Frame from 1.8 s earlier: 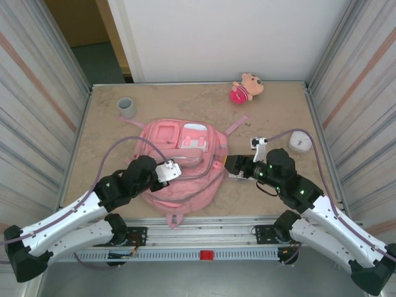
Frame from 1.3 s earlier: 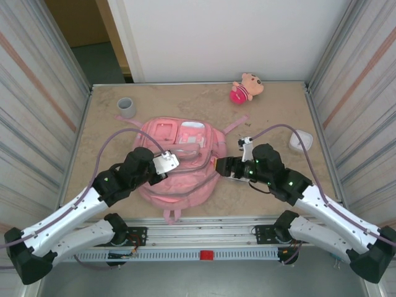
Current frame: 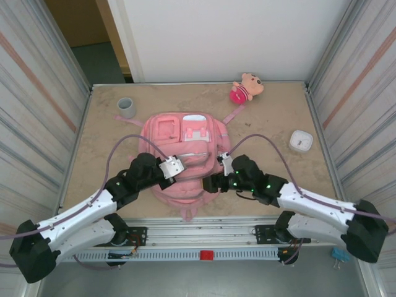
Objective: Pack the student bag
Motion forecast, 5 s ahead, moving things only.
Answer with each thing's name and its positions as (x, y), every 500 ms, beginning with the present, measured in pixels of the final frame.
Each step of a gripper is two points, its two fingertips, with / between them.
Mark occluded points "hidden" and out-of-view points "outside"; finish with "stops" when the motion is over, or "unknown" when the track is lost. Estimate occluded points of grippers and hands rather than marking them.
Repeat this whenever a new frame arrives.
robot's right gripper: (202, 181)/(211, 177) (213, 154)/(223, 150) (204, 157)/(210, 153) (208, 163)/(211, 160) (206, 160)/(212, 154) (205, 164)/(208, 161) (208, 164)/(209, 163) (207, 165)/(207, 165) (195, 171)/(195, 170) (212, 158)/(219, 157) (203, 158)/(209, 162)

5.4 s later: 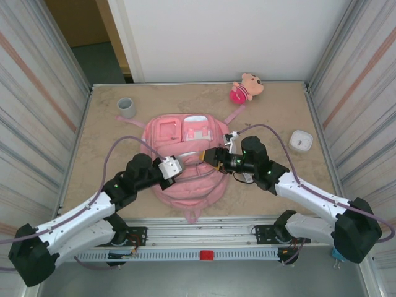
pink backpack: (186, 160) (186, 161) (186, 162) (185, 163) (185, 163) (185, 163) (186, 163) (190, 164) (194, 164) (197, 164) (197, 165)
robot's left gripper: (184, 164)/(184, 165) (185, 167)/(185, 167) (183, 168)/(184, 170) (174, 158)/(181, 166) (185, 174)/(196, 179) (190, 172)/(202, 173) (196, 176)/(205, 176) (198, 179)/(198, 179) (178, 178)/(179, 178) (175, 174)/(175, 174) (179, 174)/(179, 174)
robot's right gripper: (200, 156)/(206, 161) (204, 155)/(208, 159) (201, 157)/(205, 161) (200, 160)/(201, 161) (199, 160)/(200, 161) (199, 160)/(200, 161) (201, 162)/(202, 163) (202, 161)/(203, 162) (219, 151)/(223, 154) (206, 164)/(216, 154) (184, 172)/(187, 160)

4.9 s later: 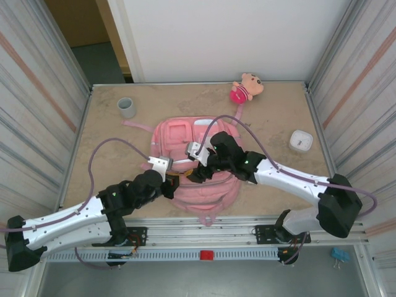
robot's left gripper: (179, 174)/(179, 174) (171, 169)/(172, 169) (169, 165)/(170, 165) (159, 159)/(168, 160) (154, 156)/(167, 159) (173, 156)/(181, 171) (183, 161)/(184, 164) (182, 158)/(183, 160) (191, 144)/(196, 162) (196, 152)/(197, 155) (188, 147)/(189, 148)
robot's right gripper: (185, 173)/(189, 159) (188, 167)/(188, 167) (192, 170)/(192, 169) (191, 167)/(191, 167) (187, 167)/(187, 166) (188, 168)/(187, 167) (194, 166)/(194, 157) (213, 163)/(214, 155) (212, 159)/(212, 158) (211, 159)/(213, 152) (249, 153)/(261, 155)

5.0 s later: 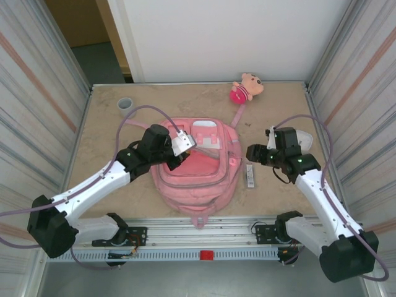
small clear rectangular case: (250, 176) (250, 176) (250, 165) (249, 154) (249, 144) (217, 159) (203, 165) (201, 164) (198, 165) stops
robot's left gripper: (188, 147)/(189, 148) (188, 147)/(189, 149) (188, 147)/(189, 149) (188, 147)/(190, 149) (191, 147)/(193, 148) (195, 148)/(196, 149) (196, 149)/(198, 150) (197, 147)/(198, 149) (197, 150)/(198, 152) (199, 155)/(200, 158) (199, 166)/(202, 178)
robot's right gripper: (249, 152)/(261, 154) (245, 170)/(259, 173) (245, 173)/(258, 176) (249, 165)/(258, 167) (243, 151)/(250, 146) (206, 173)/(209, 161) (203, 170)/(205, 157) (205, 172)/(206, 158) (215, 165)/(222, 148) (208, 162)/(210, 155) (209, 153)/(209, 152)

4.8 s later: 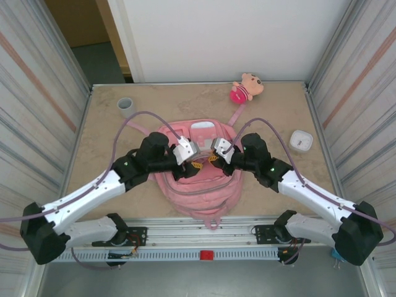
small clear rectangular case: (195, 165) (195, 165) (198, 167) (205, 166) (205, 166) hidden hidden hidden hidden hidden hidden
robot's left gripper: (198, 154)/(202, 164) (176, 165)/(185, 177) (160, 164)/(170, 169) (177, 167)/(184, 175) (184, 177)/(185, 179) (183, 178)/(183, 178) (182, 177)/(182, 178) (182, 178)/(182, 178) (186, 182)/(186, 183) (199, 191)/(200, 194) (198, 177)/(202, 190)
robot's right gripper: (208, 157)/(209, 155) (208, 155)/(209, 154) (214, 161)/(214, 160) (221, 156)/(221, 155) (221, 156)/(221, 152) (219, 163)/(225, 151) (214, 186)/(222, 188) (206, 176)/(210, 180) (210, 174)/(210, 175) (208, 174)/(208, 174) (213, 173)/(213, 173)

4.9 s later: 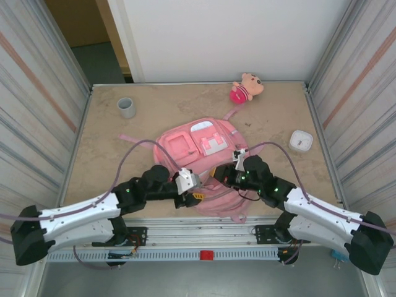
robot's left gripper: (202, 181)/(205, 194) (194, 174)/(197, 188) (198, 179)/(198, 181) (198, 178)/(198, 180) (199, 178)/(200, 179) (200, 176)/(200, 178) stops
robot's right gripper: (212, 173)/(212, 173) (216, 176)/(216, 176) (211, 177)/(217, 178) (203, 189)/(209, 184) (204, 187)/(211, 181) (208, 184)/(209, 183) (206, 186)/(212, 180) (207, 184)/(207, 184) (206, 190)/(212, 186) (202, 187)/(208, 182) (208, 180)/(209, 179)

